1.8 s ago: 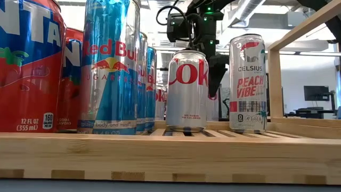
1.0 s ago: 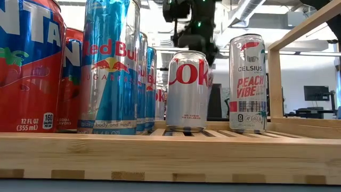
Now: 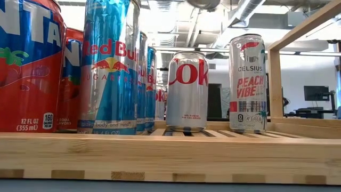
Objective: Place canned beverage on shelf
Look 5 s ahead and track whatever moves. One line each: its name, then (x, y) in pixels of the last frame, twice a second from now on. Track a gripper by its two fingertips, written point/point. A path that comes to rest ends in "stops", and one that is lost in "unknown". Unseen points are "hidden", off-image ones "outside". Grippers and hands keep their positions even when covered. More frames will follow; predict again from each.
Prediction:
silver Diet Coke can: (209, 0) (214, 15) (207, 39) (198, 57) (193, 66) (191, 68) (192, 67) (195, 73) (199, 81) stops
robot's right gripper: outside outside (212, 16)/(218, 31) (196, 39)/(201, 49) (192, 41)/(195, 51) (196, 44)/(195, 53) (198, 45)/(195, 54) (204, 62)/(197, 69) (206, 63)/(200, 69) (204, 65)/(200, 70) (195, 61)/(194, 73)

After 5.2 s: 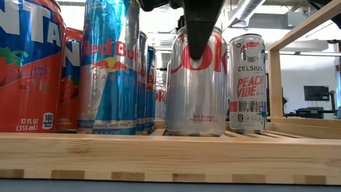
silver Diet Coke can: (197, 82) (199, 82) (198, 82) (197, 82) (197, 82) (189, 83) stops
robot's right gripper: (197, 61)/(195, 74) (210, 49)/(206, 61) outside/(220, 11) (231, 30)/(231, 32) (225, 41)/(225, 41) (213, 47)/(213, 47) (213, 12)/(213, 12) (189, 10)/(190, 11) (149, 45)/(155, 47) (149, 80)/(156, 79) (148, 81)/(155, 82)

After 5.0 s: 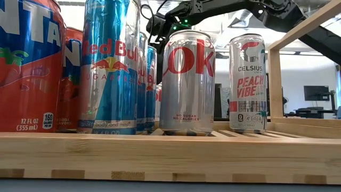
silver Diet Coke can: (159, 104) (159, 104) (161, 95) (167, 74) (179, 14) hidden hidden (193, 41) (186, 58) (194, 63) (200, 66)
robot's right gripper: (148, 81)/(155, 82) (149, 94)/(156, 93) (151, 95)/(155, 94) (157, 68)/(161, 69) outside/(182, 1) outside outside (180, 13)/(186, 32) (179, 18)/(188, 35) (184, 46)/(193, 54) (196, 49)/(203, 58)

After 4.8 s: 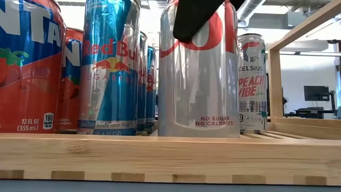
silver Diet Coke can: (199, 66) (202, 65) (209, 64) (212, 67) (212, 67) (212, 67) (208, 67) (204, 68) stops
robot's right gripper: (193, 50)/(200, 56) (195, 41)/(202, 54) (196, 37)/(204, 53) (217, 44)/(220, 55) outside/(224, 19) outside/(258, 9) (235, 0)/(236, 8) outside outside (192, 31)/(193, 31) (160, 25)/(160, 29)

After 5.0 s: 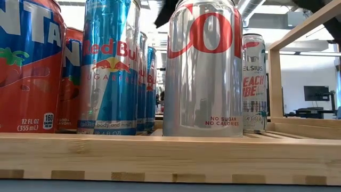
robot's left gripper: outside outside outside outside outside outside outside (109, 25)/(110, 23) (115, 62)/(120, 57) (114, 96)/(118, 92) (105, 107)/(107, 106)
robot's right gripper: (160, 25)/(160, 29) (138, 74)/(134, 73) (132, 102)/(126, 98) (135, 110)/(130, 106) (134, 99)/(133, 98) (129, 60)/(130, 61) (145, 59)/(148, 60) (182, 21)/(185, 26) (192, 5)/(193, 12) (198, 8)/(199, 15) (198, 7)/(199, 14)

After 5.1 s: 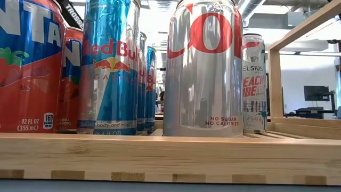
robot's left gripper: (104, 109)/(106, 109) (102, 111)/(104, 112) (91, 97)/(91, 101) (103, 69)/(96, 76) (121, 51)/(108, 56) (113, 67)/(98, 70) (113, 72)/(96, 75) (130, 67)/(110, 76) (136, 65)/(119, 78) (147, 68)/(135, 72) (148, 98)/(141, 103)
robot's right gripper: (198, 6)/(199, 14) (199, 3)/(199, 11) outside/(199, 6) outside/(201, 6) stops

